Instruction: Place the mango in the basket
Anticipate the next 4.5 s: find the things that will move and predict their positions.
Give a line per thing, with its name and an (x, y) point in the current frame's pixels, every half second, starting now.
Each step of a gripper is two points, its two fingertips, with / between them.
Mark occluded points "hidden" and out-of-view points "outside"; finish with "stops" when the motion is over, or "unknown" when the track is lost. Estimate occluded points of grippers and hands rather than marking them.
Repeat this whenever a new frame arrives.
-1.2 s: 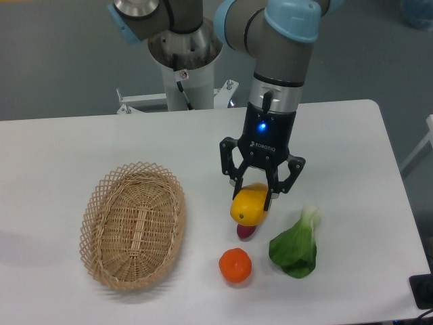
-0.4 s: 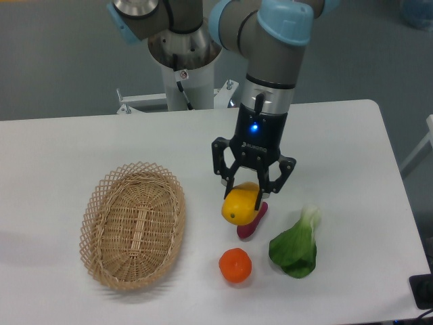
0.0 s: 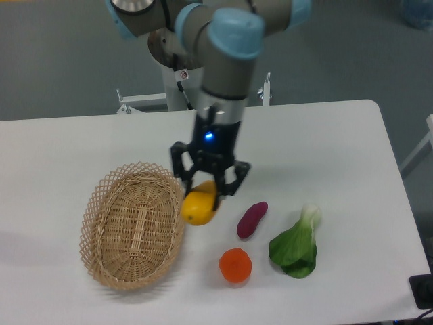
yellow mango: (201, 203) (147, 223) (137, 232) (135, 237) (134, 241) stops
gripper: (217, 205)/(194, 197) (157, 225)/(137, 218) (144, 239)/(126, 233) (141, 245)/(124, 238) (140, 248)/(121, 240) (144, 249)/(111, 235) (167, 253)/(130, 240) (235, 225)/(195, 210) (287, 197)/(246, 179) (299, 192)/(259, 172)

